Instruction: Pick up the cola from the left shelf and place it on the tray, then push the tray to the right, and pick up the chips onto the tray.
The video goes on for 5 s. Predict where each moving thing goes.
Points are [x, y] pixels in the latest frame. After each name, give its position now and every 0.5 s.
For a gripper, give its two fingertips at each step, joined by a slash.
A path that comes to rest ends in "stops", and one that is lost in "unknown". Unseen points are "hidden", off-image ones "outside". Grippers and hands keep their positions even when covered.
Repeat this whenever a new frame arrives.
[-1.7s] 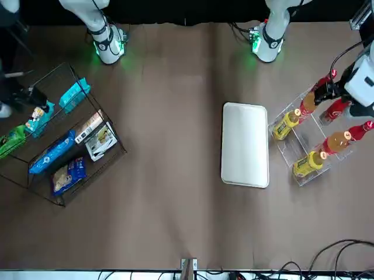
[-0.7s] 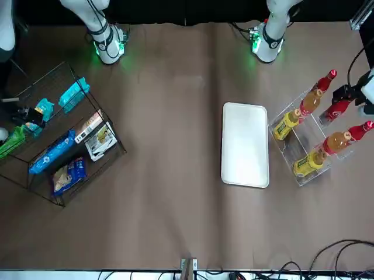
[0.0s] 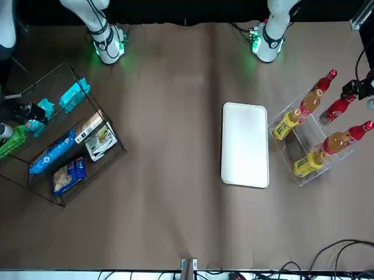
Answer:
red cola bottle: [335, 110] [335, 110] [335, 110] [336, 111] [338, 111] [346, 108] [357, 104] [345, 115] [318, 123] [285, 134] [262, 142]
teal chips bag: [39, 118] [39, 118] [39, 118] [39, 118] [40, 118] [40, 118] [40, 118] [40, 118] [39, 111] [44, 98] [66, 93]
black wire snack rack: [56, 135] [56, 135] [56, 135] [56, 135] [56, 135] [56, 135] [56, 135] [56, 135] [57, 133] [60, 129] [60, 129]
left gripper: [44, 123]/[47, 115] [45, 120]/[48, 111] [46, 119]/[48, 112] [47, 118]/[49, 112] [47, 116]/[49, 111] [47, 116]/[49, 112] [48, 118]/[50, 114] [47, 120]/[48, 116] [44, 113]/[46, 109] [49, 101]/[51, 97] [72, 97]/[72, 92]
right gripper: [342, 92]/[347, 99] [343, 93]/[349, 100] [345, 93]/[351, 99] [346, 95]/[352, 100] [348, 96]/[354, 101] [357, 92]/[361, 97] [369, 86]/[372, 92] [355, 98]/[361, 102] [326, 107]/[331, 112] [289, 120]/[294, 126] [265, 131]/[269, 137]

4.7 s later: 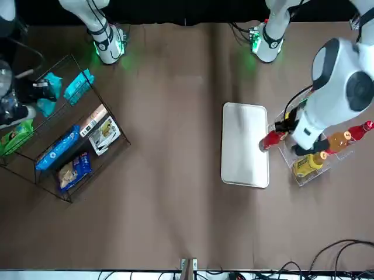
red cola bottle: [272, 139] [253, 145] [250, 144] [248, 144] [246, 143] [246, 143] [246, 143] [245, 144] [236, 146] [210, 145] [184, 143]
white rectangular tray: [245, 145] [245, 145] [245, 145] [245, 145] [245, 145] [245, 145] [245, 145] [244, 146] [235, 149] [211, 148] [187, 146]
teal chips bag: [49, 94] [81, 92] [93, 96] [103, 100] [113, 105] [116, 110] [118, 112] [120, 114] [123, 117] [130, 121] [145, 124]
left gripper: [54, 98]/[56, 94] [87, 95]/[87, 91] [98, 98]/[99, 94] [108, 102]/[109, 97] [117, 106]/[118, 101] [120, 111]/[120, 107] [122, 113]/[122, 109] [124, 116]/[124, 112] [127, 120]/[127, 115] [134, 123]/[134, 119] [151, 127]/[151, 123]
right gripper: [277, 127]/[281, 132] [255, 135]/[259, 141] [258, 138]/[261, 143] [262, 140]/[265, 146] [264, 144]/[265, 150] [262, 146]/[263, 151] [263, 146]/[263, 150] [261, 146]/[261, 150] [251, 145]/[252, 148] [226, 143]/[227, 147] [202, 141]/[202, 144]

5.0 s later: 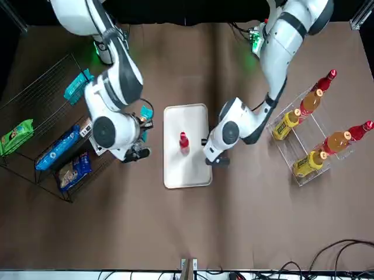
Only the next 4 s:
teal chips bag: [145, 124] [159, 131] [162, 139] [164, 141] stops
left gripper: [151, 127]/[151, 123] [164, 136]/[164, 132] [168, 143]/[167, 139] [170, 145]/[169, 142] [169, 148]/[168, 143] [164, 151]/[164, 145] [147, 148]/[147, 141] [112, 130]/[112, 122] [89, 116]/[89, 107]
right gripper: [202, 141]/[202, 144] [196, 141]/[197, 145] [216, 151]/[217, 157] [256, 132]/[258, 140] [287, 114]/[290, 122] [304, 94]/[307, 103] [314, 84]/[317, 92] [312, 84]/[315, 93] [310, 84]/[314, 92]

